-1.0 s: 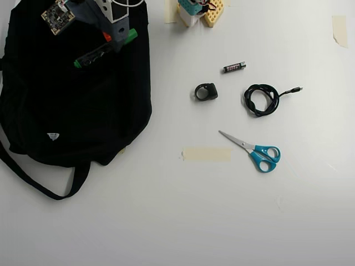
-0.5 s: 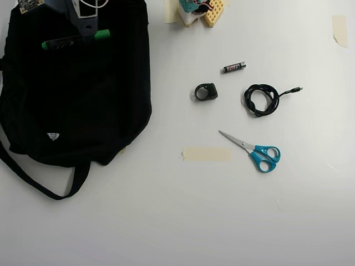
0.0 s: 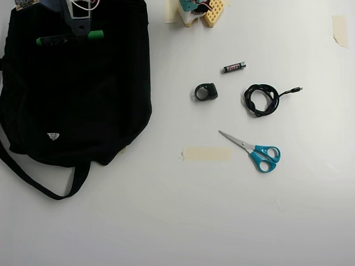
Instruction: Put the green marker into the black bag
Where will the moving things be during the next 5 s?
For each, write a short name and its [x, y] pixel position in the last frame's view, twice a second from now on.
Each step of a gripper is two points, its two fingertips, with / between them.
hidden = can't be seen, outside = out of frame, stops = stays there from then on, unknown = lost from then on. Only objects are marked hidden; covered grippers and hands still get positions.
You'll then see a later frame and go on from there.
green and black marker: [70, 38] [80, 52] [83, 58] stops
gripper: [73, 45]/[69, 42] [73, 44]/[39, 23] [81, 56]/[81, 56] [145, 90]/[144, 90] [182, 73]/[182, 73] [195, 64]/[195, 65] [199, 62]/[199, 62] [198, 62]/[198, 62] [199, 64]/[198, 64] [207, 64]/[207, 64] [209, 63]/[209, 63]

